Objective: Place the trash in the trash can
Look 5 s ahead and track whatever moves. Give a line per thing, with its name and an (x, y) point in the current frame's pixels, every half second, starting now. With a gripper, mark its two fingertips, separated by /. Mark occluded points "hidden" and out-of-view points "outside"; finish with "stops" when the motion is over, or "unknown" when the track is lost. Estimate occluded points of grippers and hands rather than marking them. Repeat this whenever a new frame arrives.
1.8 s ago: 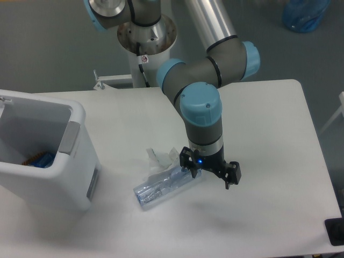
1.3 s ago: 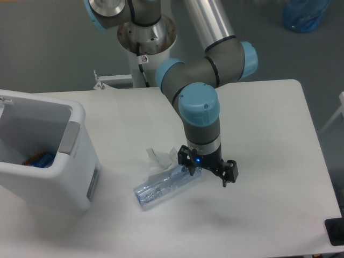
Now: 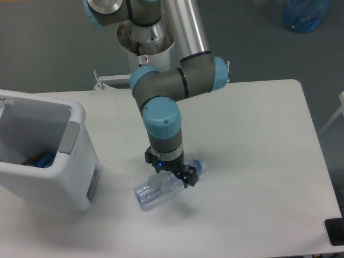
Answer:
clear plastic bottle: (169, 184) (169, 185) (170, 186) (169, 186) (168, 185) (167, 185) (169, 189) (168, 197) (130, 190) (61, 168) (25, 149)
gripper: (188, 185)/(162, 171) (175, 183)/(151, 168) (178, 192)/(154, 177) (179, 197)/(155, 182) (178, 198)/(154, 183) (170, 193)/(162, 187) (173, 191)/(165, 186) (176, 204)/(165, 200) (134, 209)/(120, 202) (65, 180)/(52, 169) (7, 144)/outside

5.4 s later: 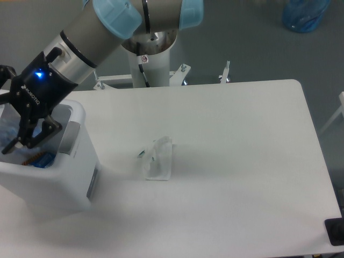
clear plastic bottle: (13, 138) (28, 138) stops
white plastic wrapper: (157, 160) (157, 160) (157, 160) (157, 160) (157, 160) (157, 160) (158, 162) (155, 176) (131, 187) (82, 165) (33, 142)
gripper: (10, 153)/outside (39, 157)/(5, 122) (126, 173)/(90, 144) (171, 178)/(139, 158) (159, 173)/(131, 158) (161, 166)/(136, 152) (148, 161)/(148, 161) (144, 169)/(144, 169) (132, 182)/(132, 182) (76, 147)/(76, 147) (42, 132)/outside

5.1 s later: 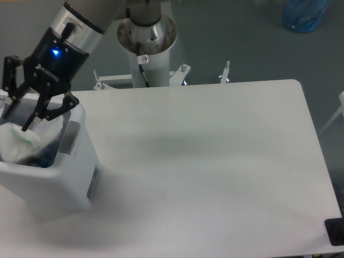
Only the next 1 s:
white plastic wrapper: (28, 140) (45, 158) (46, 160)
gripper: (39, 132)/outside (48, 140)/(4, 112) (129, 178)/(90, 161)

